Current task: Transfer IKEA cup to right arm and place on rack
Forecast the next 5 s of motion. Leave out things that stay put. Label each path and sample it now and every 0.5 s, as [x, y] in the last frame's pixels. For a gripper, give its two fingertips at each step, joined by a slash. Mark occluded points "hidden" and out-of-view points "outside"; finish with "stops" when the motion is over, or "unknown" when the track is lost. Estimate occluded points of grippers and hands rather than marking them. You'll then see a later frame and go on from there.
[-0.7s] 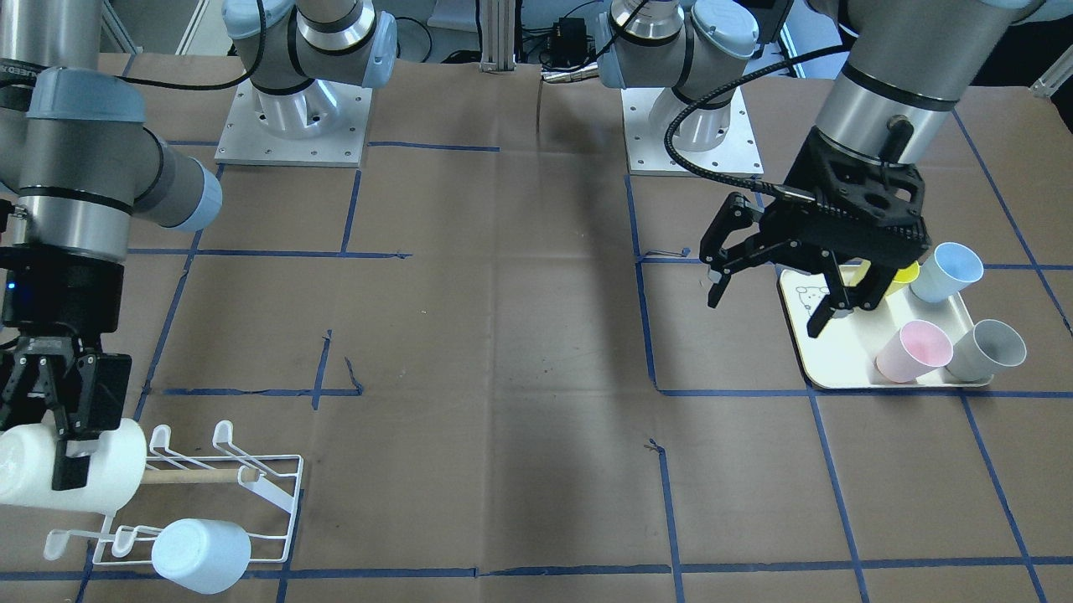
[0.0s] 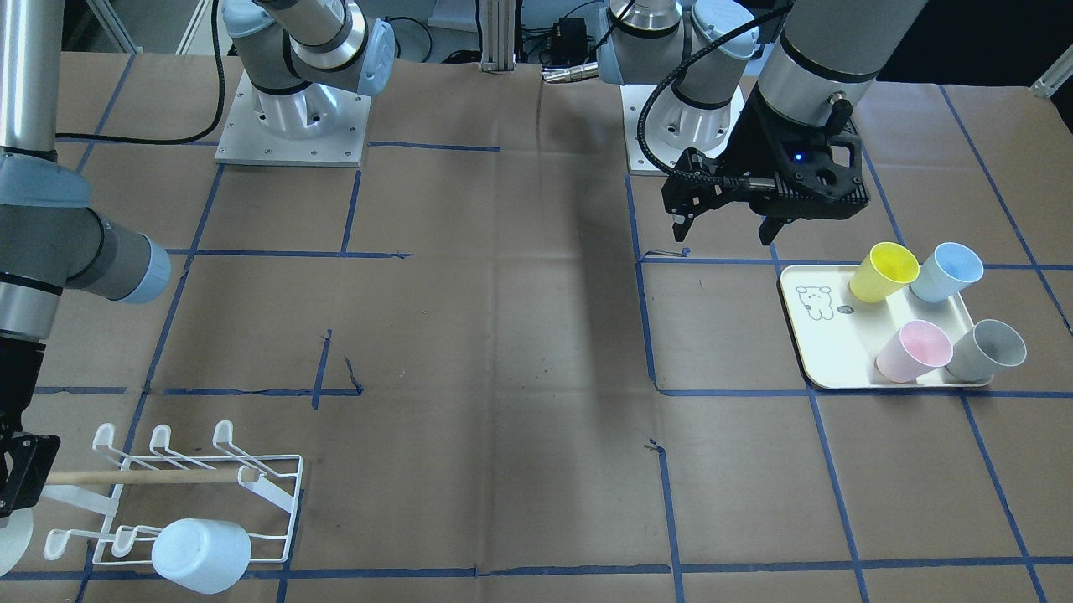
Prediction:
white cup: [0, 533] [13, 536] [26, 538] [64, 557] [79, 555] [86, 549] stops
robot's left gripper: [759, 241]/[682, 238] [763, 243]/[686, 242] [781, 246]/[703, 248] stops
robot's right gripper: outside outside [28, 559]/outside [45, 559]/outside [52, 555]/outside [42, 533]/outside [74, 473]/outside [133, 385]/[37, 383] [205, 295]/[117, 290] [242, 227]/[156, 217] [279, 207]/[190, 199]

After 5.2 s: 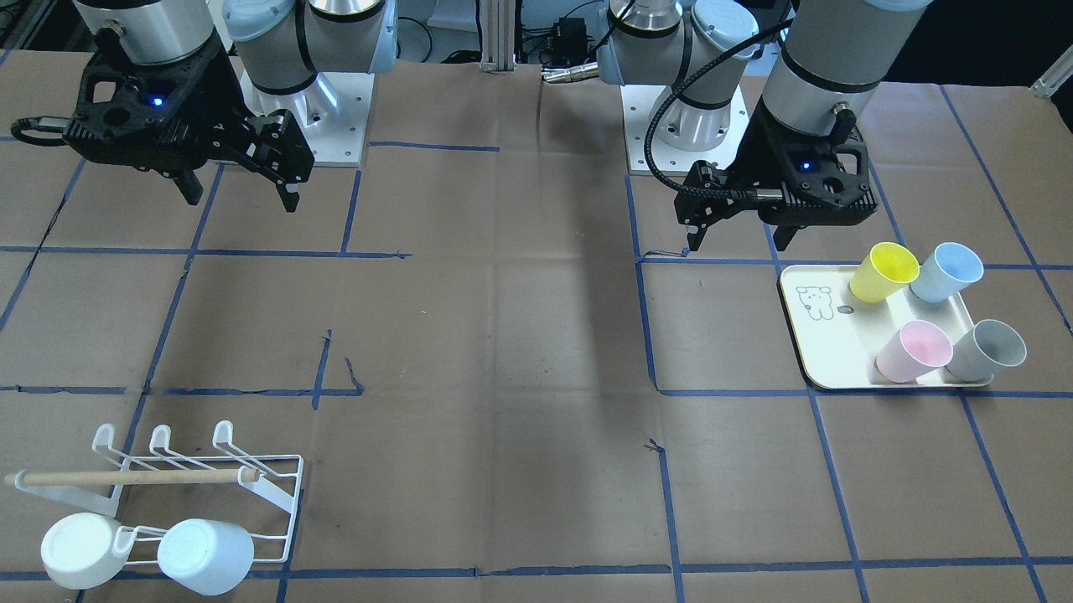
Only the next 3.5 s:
robot's right gripper: [290, 206]/[203, 199] [316, 206]/[230, 204] [319, 208]/[234, 208] [319, 221]/[233, 221] [316, 219]/[231, 219] [307, 219]/[220, 217] stops

